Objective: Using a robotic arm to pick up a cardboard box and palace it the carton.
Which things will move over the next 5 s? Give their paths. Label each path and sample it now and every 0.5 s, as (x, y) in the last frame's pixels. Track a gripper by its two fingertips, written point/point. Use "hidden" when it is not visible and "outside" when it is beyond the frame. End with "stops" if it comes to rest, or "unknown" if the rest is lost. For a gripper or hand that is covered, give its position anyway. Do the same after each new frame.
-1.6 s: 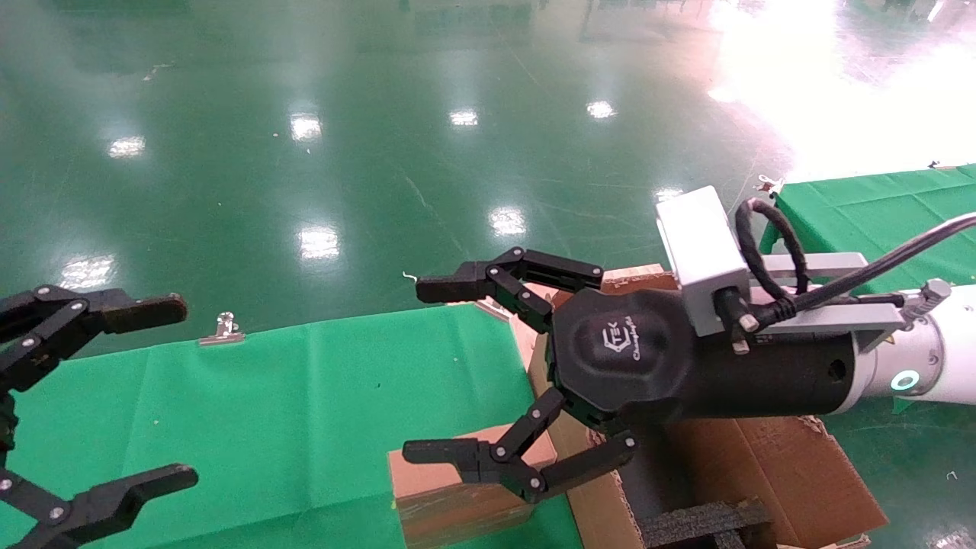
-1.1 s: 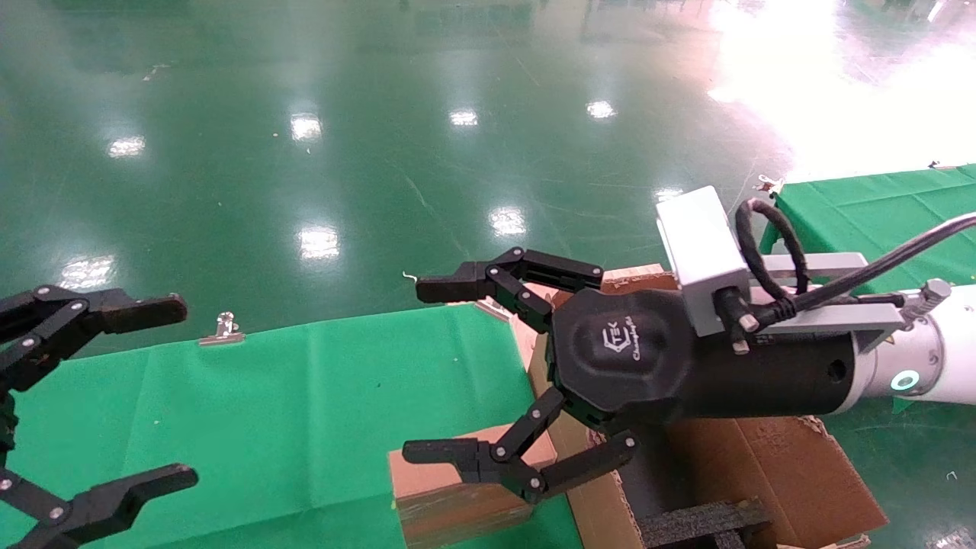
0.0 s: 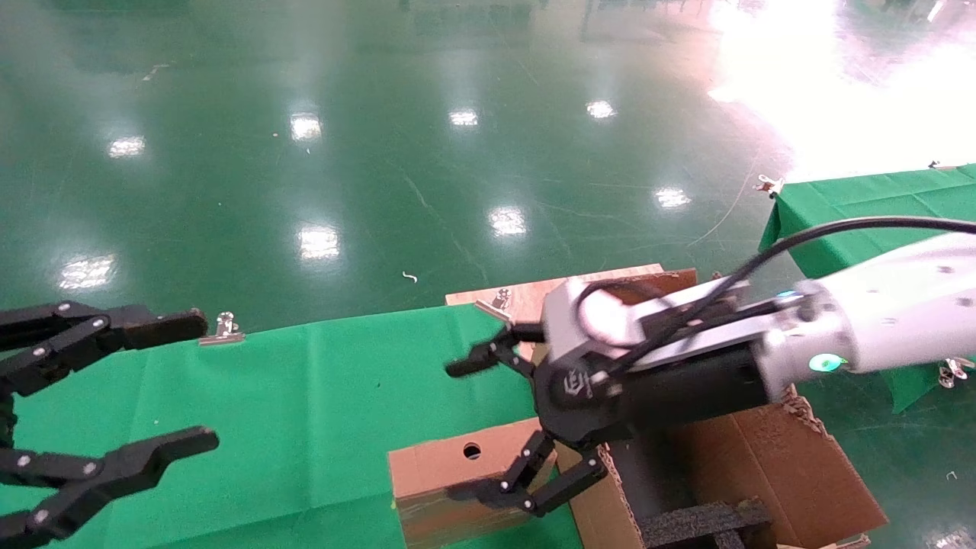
small cardboard box: (470, 483) (470, 483) (470, 483) (470, 484) (471, 490) (468, 466) (454, 389) (504, 266) (653, 294) (740, 333) (759, 347)
robot's left gripper: (91, 465)/(83, 349) (107, 425)/(103, 375) (109, 405)/(108, 392) (109, 411)/(106, 386) (101, 444)/(95, 361) (80, 480)/(73, 341) (70, 493)/(64, 336) stops
robot's right gripper: (451, 499)/(444, 402) (488, 502)/(469, 424) (521, 503)/(490, 435) (526, 504)/(494, 438) (518, 499)/(494, 447) (507, 486)/(494, 458) (483, 362)/(476, 340) (532, 249)/(527, 226) (713, 280)/(712, 258) (791, 349)/(790, 327) (783, 345)/(788, 327)

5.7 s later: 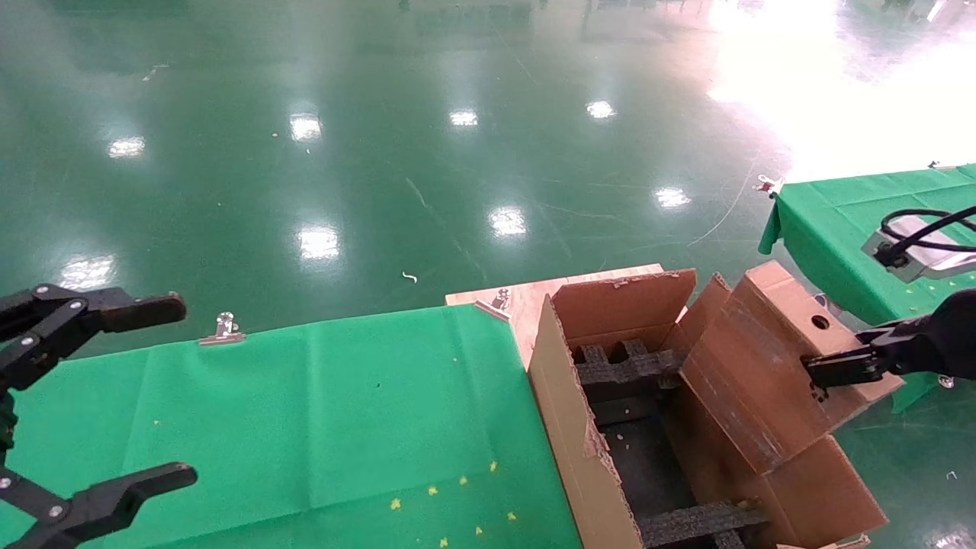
small cardboard box: (785, 366) (781, 371) (772, 380) (762, 390) (749, 404) (738, 418) (732, 428) (725, 437) (717, 441) (708, 442) (699, 443)
robot's right gripper: (802, 364)/(818, 355) (796, 363)/(813, 358) (785, 367)/(802, 364) (774, 382)/(791, 378) (761, 397)/(777, 393) (748, 419)/(763, 415) (742, 439)/(756, 435) (734, 448)/(747, 444) (728, 456)/(741, 452) (726, 456)/(742, 451) (720, 445)/(751, 435)

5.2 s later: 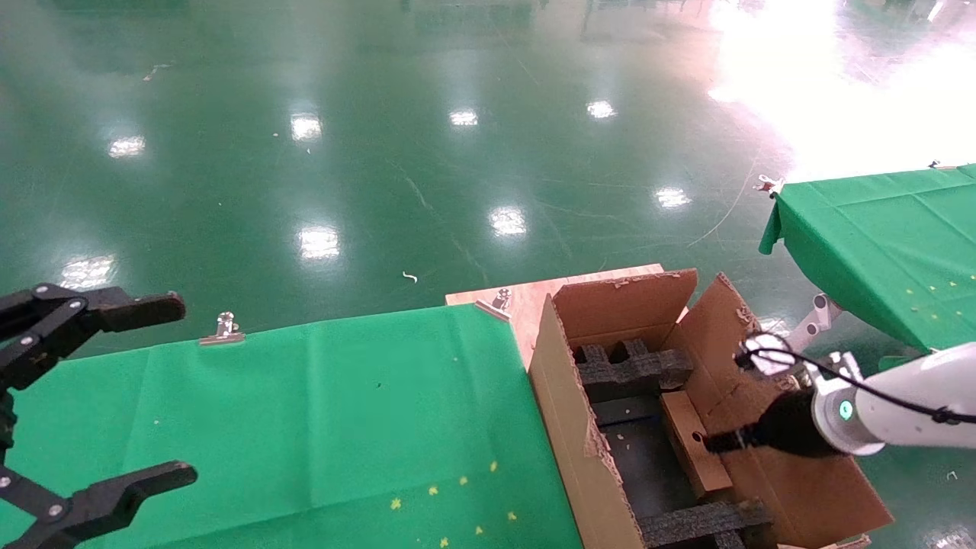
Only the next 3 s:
robot's right gripper: (707, 416)/(746, 404) (629, 296)/(677, 284) (594, 268)/(643, 256) (535, 306)/(579, 282) (466, 351)/(501, 307) (414, 395)/(437, 320) (406, 434)/(413, 314)

